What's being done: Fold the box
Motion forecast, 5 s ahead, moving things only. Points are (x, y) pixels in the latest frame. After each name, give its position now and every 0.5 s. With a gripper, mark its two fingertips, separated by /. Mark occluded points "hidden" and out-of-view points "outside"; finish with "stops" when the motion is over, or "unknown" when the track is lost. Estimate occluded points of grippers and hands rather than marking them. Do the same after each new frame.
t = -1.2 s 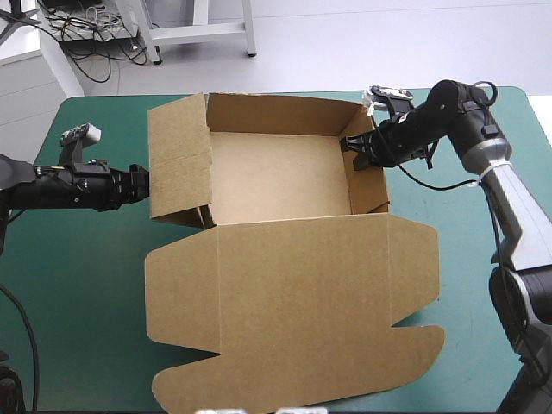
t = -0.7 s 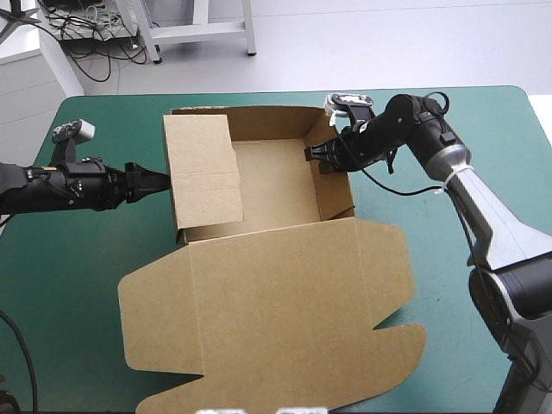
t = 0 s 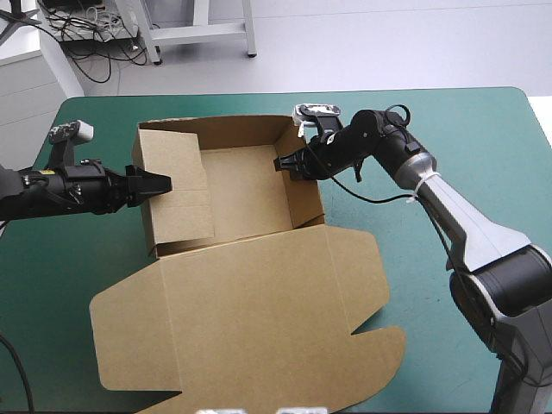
brown cardboard box: (241, 273) (244, 274) (248, 275) (275, 266) (294, 274) (295, 281) stops
left gripper: (171, 181)/(171, 188) (167, 209)/(165, 214) (163, 219)/(158, 223) (194, 190)/(186, 194) (222, 197)/(213, 199) (232, 203)/(213, 201) (237, 186)/(203, 180) (231, 145)/(193, 139) (200, 108)/(161, 105) (140, 145)/(107, 133) (114, 302)/(92, 256)
right gripper: (292, 176)/(301, 177) (296, 182)/(305, 183) (308, 187)/(317, 187) (342, 176)/(351, 176) (362, 190)/(370, 190) (364, 202)/(382, 200) (362, 180)/(396, 178) (373, 142)/(411, 140) (391, 130)/(430, 127) (376, 164)/(412, 164) (359, 195)/(382, 196)

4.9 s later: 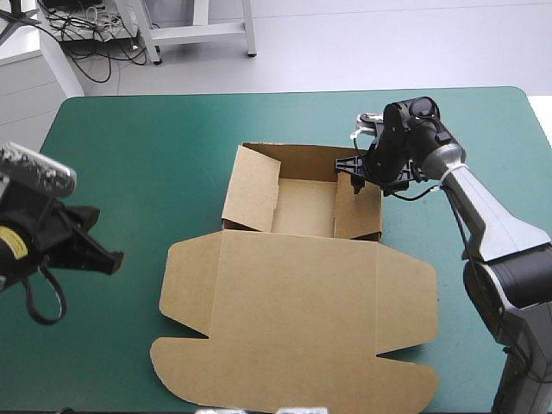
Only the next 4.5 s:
brown cardboard box: (298, 280) (299, 279) (349, 265) (457, 243) (471, 248) (470, 250) (476, 247) stops
left gripper: (113, 263)/(91, 216) (117, 390)/(94, 343) (121, 397)/(98, 350) stops
right gripper: (356, 191)/(386, 194) (369, 201)/(377, 200) (425, 194)/(432, 194) (548, 191)/(550, 193) outside outside outside (488, 243)/(550, 239) (472, 335)/(512, 315) (454, 381)/(490, 353)

